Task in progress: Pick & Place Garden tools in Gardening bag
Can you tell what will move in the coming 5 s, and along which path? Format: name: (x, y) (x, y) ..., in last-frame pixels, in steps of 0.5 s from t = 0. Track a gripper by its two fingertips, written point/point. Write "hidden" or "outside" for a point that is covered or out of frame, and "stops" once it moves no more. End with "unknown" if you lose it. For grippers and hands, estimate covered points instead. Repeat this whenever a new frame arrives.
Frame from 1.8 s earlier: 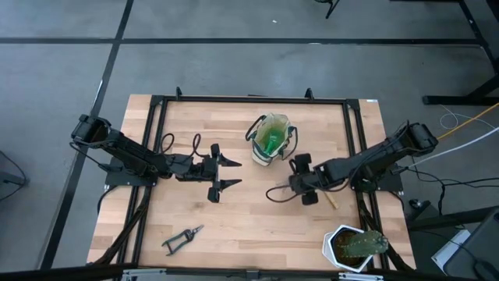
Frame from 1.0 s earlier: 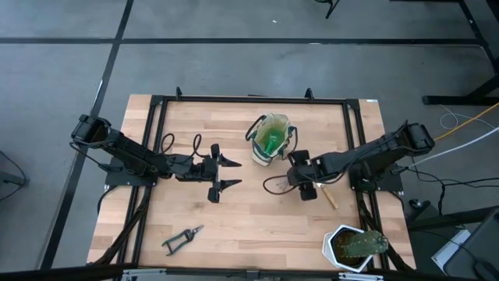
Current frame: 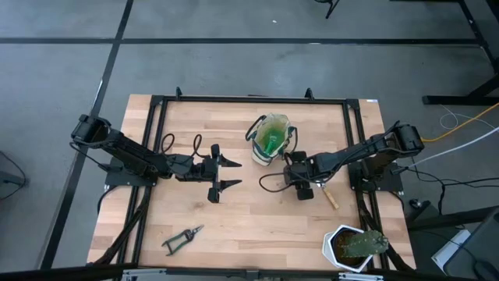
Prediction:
small hand rake with wooden handle: hidden hidden hidden hidden (261, 214) (256, 215) (252, 216) (251, 215) (251, 214) (250, 208) (249, 190)
robot's right gripper: (295, 183)/(294, 174) (290, 184)/(290, 181) (277, 196)/(277, 192) (266, 207)/(266, 203) (261, 214)/(260, 210) (255, 218)/(254, 214) (253, 220)/(252, 216) (255, 227)/(253, 223) (258, 220)/(255, 216) (256, 210)/(254, 206) (257, 200)/(255, 196)

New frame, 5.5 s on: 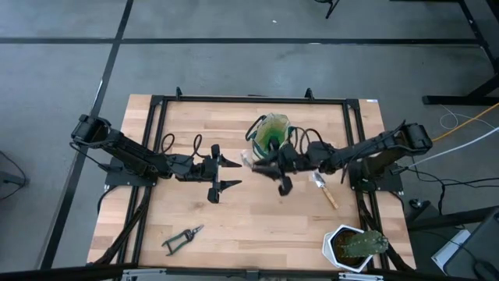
small hand rake with wooden handle: (248, 161) (251, 149) (253, 138) (256, 126) (267, 128) (272, 123) (273, 119) (267, 130) (265, 133) (263, 134) (262, 135)
robot's right gripper: (252, 169)/(251, 165) (251, 144)/(252, 141) (254, 136)/(255, 133) (258, 131)/(260, 128) (266, 133)/(268, 130) (275, 123)/(277, 121) (272, 122)/(275, 120) (269, 125)/(276, 120) (263, 139)/(266, 132) (261, 148)/(263, 141) (256, 163)/(258, 154)

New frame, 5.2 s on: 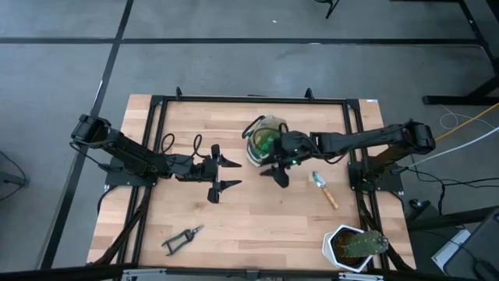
small trowel with wooden handle: (325, 190) (325, 190) (325, 190) (325, 190) (325, 190) (325, 190) (325, 190) (324, 191) (324, 191) (322, 192) (311, 192)
robot's right gripper: (261, 174)/(261, 165) (282, 204)/(281, 195) (303, 193)/(308, 185) (316, 184)/(323, 176) (324, 194)/(331, 187) (324, 193)/(331, 186) (324, 194)/(330, 186) (324, 193)/(327, 189) (323, 192)/(326, 189) (321, 191)/(323, 188) (320, 191)/(321, 187)

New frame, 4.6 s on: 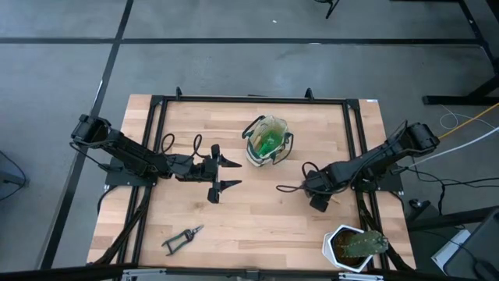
small trowel with wooden handle: (321, 192) (308, 192) (295, 193) (279, 199) (270, 213) (261, 218) (252, 217) (246, 208) (244, 186) (252, 169) (253, 153)
robot's right gripper: (321, 191)/(323, 188) (319, 191)/(321, 187) (302, 192)/(303, 189) (275, 202)/(275, 198) (269, 217)/(268, 213) (264, 227)/(262, 222) (251, 224)/(249, 219) (240, 212)/(239, 207) (243, 191)/(242, 186) (252, 176)/(252, 171) (251, 154)/(252, 150)

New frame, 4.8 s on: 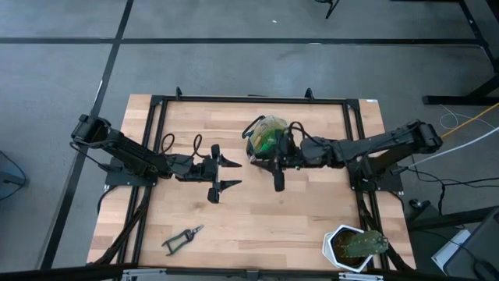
small trowel with wooden handle: (253, 158) (254, 147) (258, 137) (261, 127) (265, 122) (266, 125) (264, 133) stops
robot's right gripper: (251, 162)/(252, 157) (255, 151)/(256, 147) (256, 141)/(259, 137) (259, 129)/(262, 127) (263, 124)/(267, 122) (264, 128)/(269, 126) (261, 133)/(271, 129) (256, 150)/(264, 144) (253, 176)/(258, 164) (260, 192)/(261, 179) (266, 219)/(263, 205)

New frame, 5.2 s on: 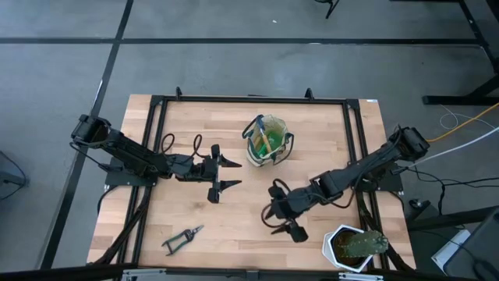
robot's right gripper: (272, 232)/(266, 218) (280, 243)/(270, 230) (286, 236)/(277, 223) (305, 224)/(295, 211) (317, 215)/(307, 202) (312, 206)/(303, 193) (310, 196)/(304, 183) (314, 191)/(308, 178) (309, 179)/(306, 166) stops

